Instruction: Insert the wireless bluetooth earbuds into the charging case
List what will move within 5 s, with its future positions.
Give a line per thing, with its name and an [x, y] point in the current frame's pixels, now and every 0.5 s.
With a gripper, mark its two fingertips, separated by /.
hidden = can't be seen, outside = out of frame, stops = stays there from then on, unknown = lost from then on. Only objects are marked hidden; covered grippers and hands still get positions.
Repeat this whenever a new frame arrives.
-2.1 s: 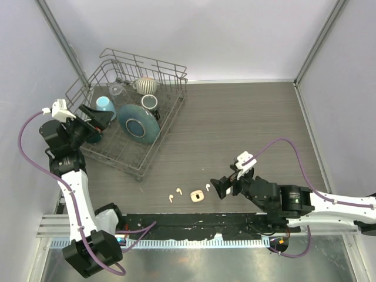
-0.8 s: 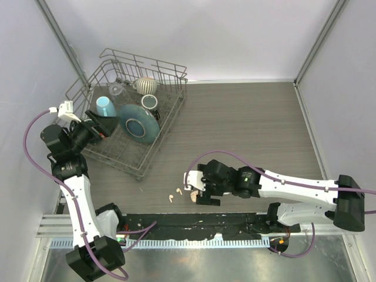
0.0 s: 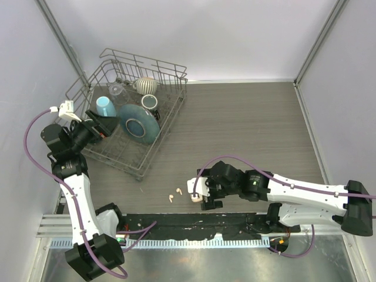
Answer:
beige charging case: [197, 196] [197, 196] [197, 196] hidden hidden hidden hidden [188, 145] [187, 145] [187, 143] [186, 141]
robot's left gripper: [107, 122]/[119, 117] [108, 124]/[120, 120] [108, 125]/[121, 120] [109, 126]/[121, 122] [109, 126]/[121, 122] [104, 127]/[115, 118] [117, 120]/[125, 116] [157, 122]/[167, 126] [176, 131]/[185, 137] [176, 135]/[184, 143] [182, 141]/[188, 147]
robot's right gripper: [205, 201]/[203, 179] [203, 203]/[199, 183] [202, 204]/[197, 187] [199, 204]/[195, 188] [198, 199]/[195, 189] [191, 187]/[191, 177] [188, 158]/[193, 147] [185, 148]/[190, 136] [184, 152]/[189, 140] [184, 149]/[189, 137] [182, 150]/[187, 137]

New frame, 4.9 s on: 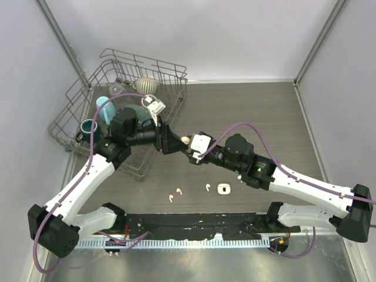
beige charging case: [186, 142] [186, 140] [181, 137] [172, 131] [170, 131] [172, 132] stops
robot's left gripper: [181, 140]/[188, 146] [188, 145]/[189, 146] [177, 137]/[180, 140] [171, 131]/[175, 135] [172, 131]/[175, 135] [173, 131]/[176, 135] [173, 131]/[176, 136] [172, 131]/[176, 137] stops
robot's right gripper: [182, 150]/[187, 137] [183, 149]/[187, 137] [185, 140]/[199, 125] [189, 126]/[199, 127] [179, 128]/[182, 136] [175, 128]/[175, 136] [172, 130]/[172, 137] [172, 130]/[172, 136] [177, 128]/[175, 135] stops

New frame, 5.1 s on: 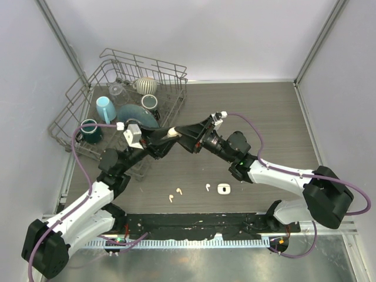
beige charging case: [174, 132] [172, 133] [168, 136] [168, 139] [170, 141] [171, 143] [170, 144] stops
robot's left gripper: [173, 128]/[178, 136] [175, 131]/[177, 135] [168, 135]/[171, 139] [168, 137]/[171, 141] [170, 139]/[173, 144] [172, 143]/[174, 148] [172, 145]/[174, 150] [172, 147]/[174, 152] [168, 141]/[171, 146] stops
robot's right gripper: [175, 129]/[173, 136] [174, 130]/[173, 136] [180, 135]/[187, 136] [177, 148]/[188, 143] [175, 147]/[186, 142] [175, 147]/[185, 142] [174, 142]/[183, 139] [173, 138]/[181, 134] [175, 145]/[182, 139] [174, 145]/[181, 141] [173, 146]/[179, 142]

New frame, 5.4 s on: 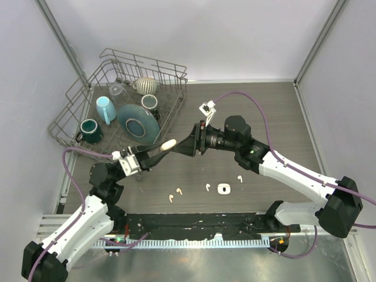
robot's right gripper: [173, 148]/[179, 144] [173, 148]/[178, 145] [174, 144]/[178, 141] [173, 142]/[177, 139] [176, 138]/[180, 134] [187, 142]/[195, 139] [189, 157]/[198, 155] [177, 147]/[179, 147] [171, 147]/[172, 147] [167, 148]/[167, 148] [167, 147]/[166, 147]

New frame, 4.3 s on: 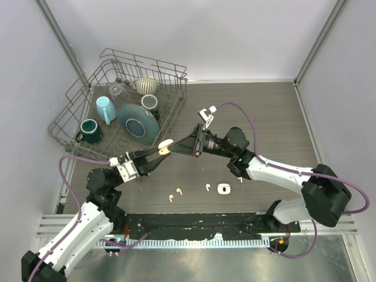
beige charging case: [166, 147] [165, 146] [164, 146] [164, 146] [164, 146] [163, 145] [163, 145] [162, 145] [158, 145] [154, 146] [151, 147]
robot's left gripper: [167, 147]/[170, 152] [167, 146]/[169, 152] [165, 145]/[168, 151] [165, 145]/[169, 152] [164, 143]/[169, 152] [165, 144]/[169, 150] [166, 144]/[169, 150] [163, 145]/[167, 151] [161, 144]/[164, 149] [154, 145]/[158, 150] [153, 146]/[157, 151]
robot's right gripper: [169, 148]/[169, 148] [167, 147]/[167, 147] [166, 146]/[165, 146] [166, 146]/[165, 146] [166, 146]/[165, 146] [166, 146]/[165, 146] [166, 145]/[165, 146] [173, 146]/[175, 144] [186, 158]/[192, 156] [184, 184]/[190, 182] [177, 189]/[183, 185]

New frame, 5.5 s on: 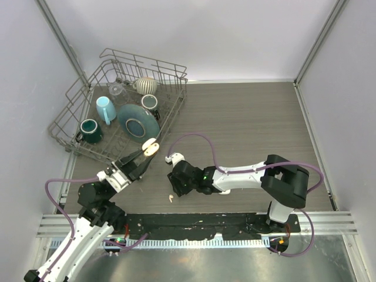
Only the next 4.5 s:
robot's right gripper: [175, 190]/[181, 185] [177, 190]/[182, 186] [178, 189]/[183, 185] [178, 189]/[183, 184] [178, 189]/[183, 184] [178, 188]/[183, 184] [179, 189]/[184, 184] [181, 187]/[183, 186] [185, 175]/[187, 174] [187, 149]/[190, 148]

